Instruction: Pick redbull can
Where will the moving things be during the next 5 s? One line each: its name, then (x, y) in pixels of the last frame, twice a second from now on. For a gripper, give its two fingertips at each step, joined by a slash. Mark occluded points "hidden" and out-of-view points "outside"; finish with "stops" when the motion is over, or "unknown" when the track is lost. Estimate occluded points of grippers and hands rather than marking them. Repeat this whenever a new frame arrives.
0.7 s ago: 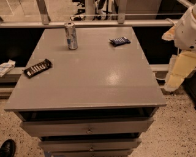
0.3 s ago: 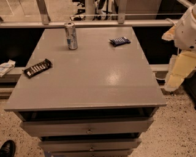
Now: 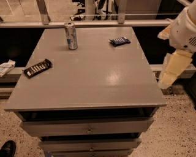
robot gripper: (162, 86)/(159, 36) (137, 77)/(141, 35) (117, 69)/(126, 33) (101, 61)/(113, 31) (94, 58)/(107, 31) (89, 56)/(103, 30) (79, 49)/(96, 25) (71, 42)/(88, 21) (64, 42)/(80, 24) (60, 42)/(70, 29) (60, 40)/(65, 32)

